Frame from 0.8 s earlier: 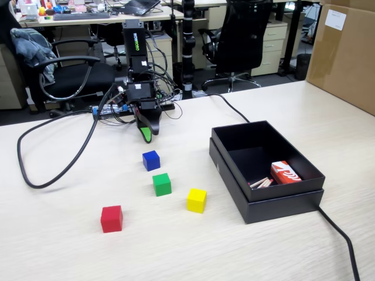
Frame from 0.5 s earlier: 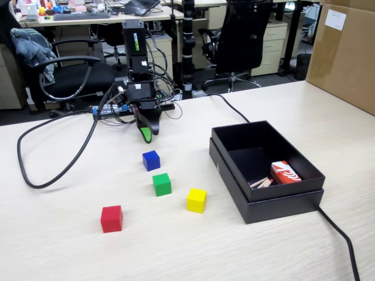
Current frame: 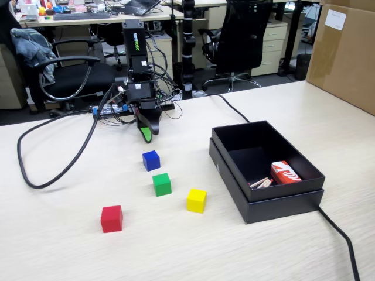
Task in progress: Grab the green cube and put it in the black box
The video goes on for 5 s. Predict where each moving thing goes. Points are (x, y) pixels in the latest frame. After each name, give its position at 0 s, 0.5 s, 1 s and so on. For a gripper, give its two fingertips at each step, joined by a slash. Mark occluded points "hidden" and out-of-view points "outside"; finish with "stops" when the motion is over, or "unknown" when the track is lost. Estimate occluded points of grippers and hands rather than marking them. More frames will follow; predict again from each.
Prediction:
green cube: (162, 184) (162, 184) (162, 184) (162, 184) (162, 184) (162, 184) (162, 184) (176, 164) (200, 130) (219, 116) (229, 133)
black robot gripper: (148, 142)/(156, 134) (148, 142)/(156, 134) (148, 142)/(156, 134) (148, 140)/(154, 137) (152, 126)/(155, 127) (158, 143)/(161, 148) (160, 174)/(163, 184) (173, 166)/(178, 174) (194, 137)/(204, 140) (208, 119)/(223, 118) (213, 119)/(230, 115)

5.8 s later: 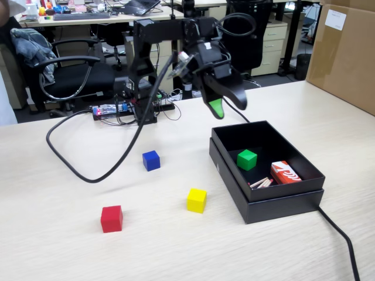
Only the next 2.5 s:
black robot gripper: (220, 118)/(243, 109) (187, 129)/(200, 123) (154, 139)/(156, 137) (155, 140)/(156, 136) stops

